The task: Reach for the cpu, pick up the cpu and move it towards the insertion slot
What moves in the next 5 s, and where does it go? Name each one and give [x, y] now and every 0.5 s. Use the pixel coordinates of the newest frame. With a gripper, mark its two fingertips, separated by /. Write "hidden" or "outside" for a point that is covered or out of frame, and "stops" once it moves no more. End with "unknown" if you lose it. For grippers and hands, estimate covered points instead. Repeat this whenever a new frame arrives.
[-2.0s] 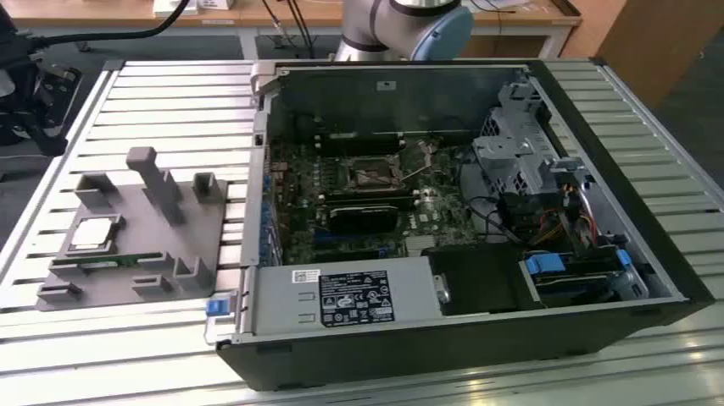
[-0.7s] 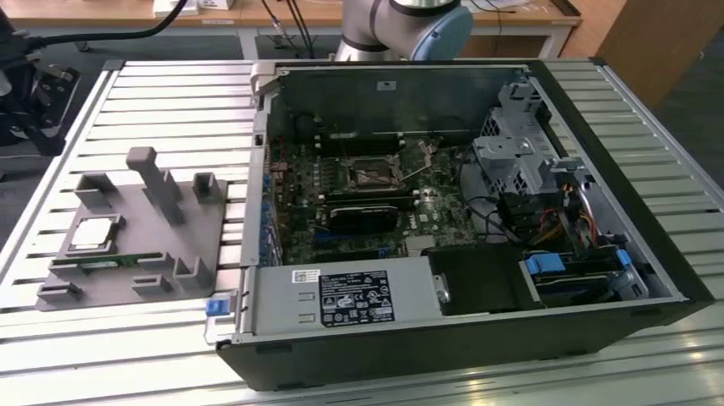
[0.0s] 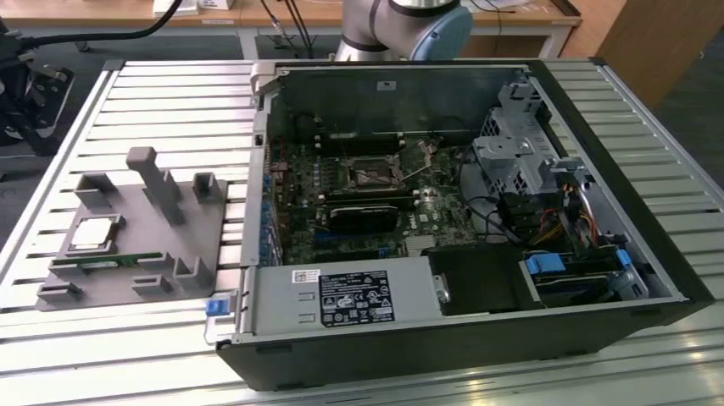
black robot gripper: [43, 156]/[49, 155] [37, 156]/[43, 155] [32, 157]/[37, 156] [30, 158]/[36, 156] [29, 159]/[36, 157] [27, 160]/[38, 158] [22, 162]/[46, 160] [17, 163]/[54, 161] [13, 165]/[60, 163] stops

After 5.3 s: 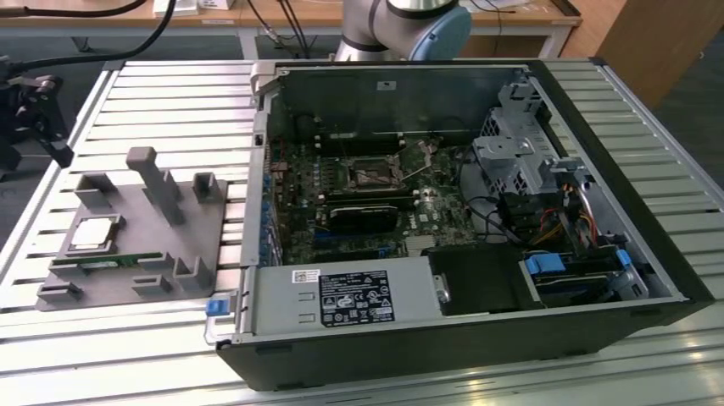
black robot gripper: [16, 169]/[63, 167] [17, 171]/[64, 168] [19, 173]/[65, 170] [20, 175]/[66, 172] [22, 176]/[68, 174] [23, 177]/[69, 175] [25, 179]/[71, 177] [26, 181]/[73, 179] [28, 183]/[75, 181] [30, 185]/[78, 183] [32, 187]/[80, 185]

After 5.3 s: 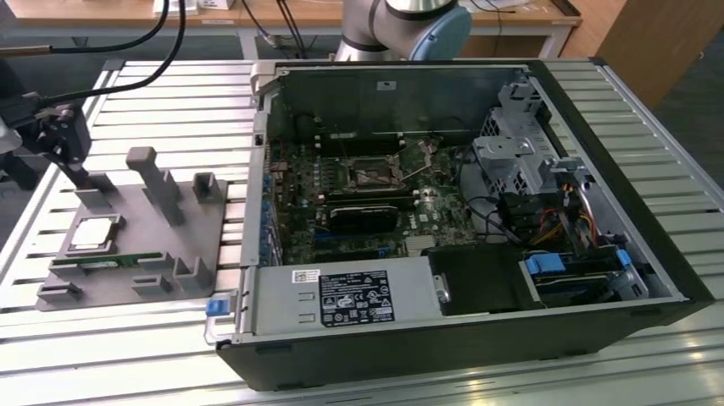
black robot gripper: [33, 188]/[81, 186] [35, 191]/[83, 188] [37, 193]/[83, 191] [38, 196]/[84, 193] [40, 198]/[85, 196] [37, 201]/[82, 198] [34, 203]/[80, 200] [32, 204]/[81, 202] [30, 205]/[84, 203] stops

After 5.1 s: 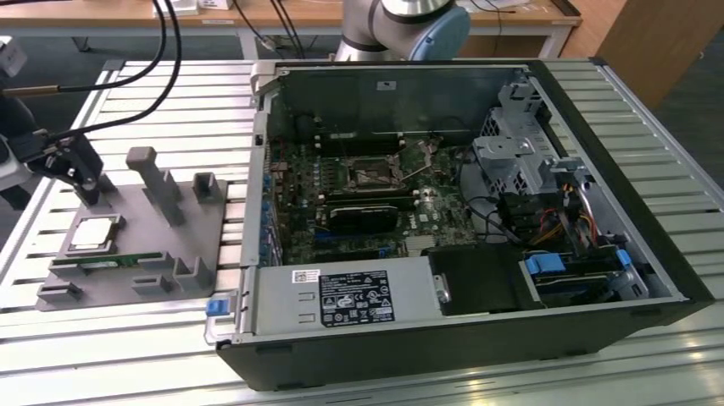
black robot gripper: [25, 208]/[89, 205] [25, 209]/[90, 206] [26, 211]/[90, 208] [26, 212]/[90, 209] [27, 214]/[92, 211] [30, 217]/[94, 213] [33, 220]/[96, 217] [35, 222]/[98, 219] [37, 224]/[100, 220] [39, 226]/[102, 222] [42, 229]/[104, 224]

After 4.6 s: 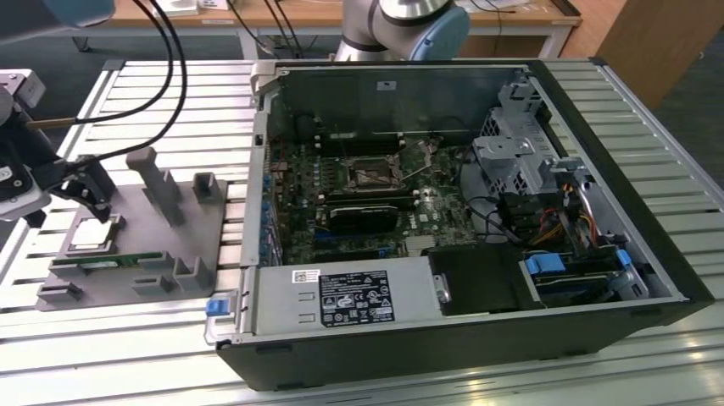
black robot gripper: [40, 227]/[102, 222] [42, 229]/[105, 225] [46, 232]/[107, 228] [50, 235]/[110, 231] [54, 238]/[112, 233] [57, 239]/[113, 235] [60, 239]/[112, 236] [64, 239]/[111, 237] [67, 239]/[111, 238] stops

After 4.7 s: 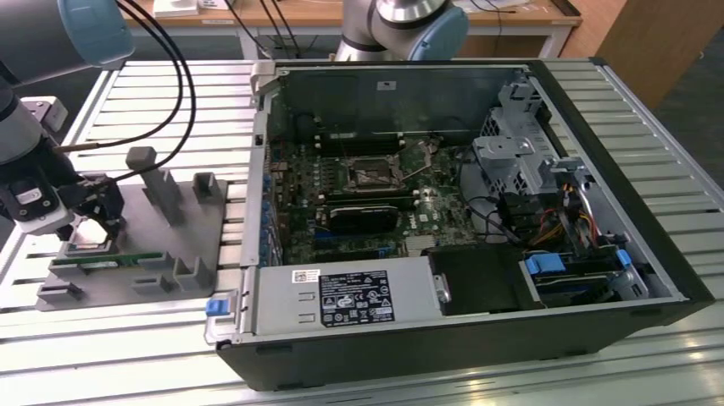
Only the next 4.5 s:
silver square CPU: [92, 232] [91, 232] [90, 232] [89, 230] [87, 228] [86, 227] [84, 225] [82, 222] [80, 220] [77, 218]
black robot gripper: [69, 239]/[109, 238] [71, 238]/[107, 237] [72, 238]/[106, 236] [70, 236]/[105, 235] [69, 235]/[104, 233] [68, 234]/[102, 232] [66, 233]/[101, 230] [64, 231]/[99, 229] stops

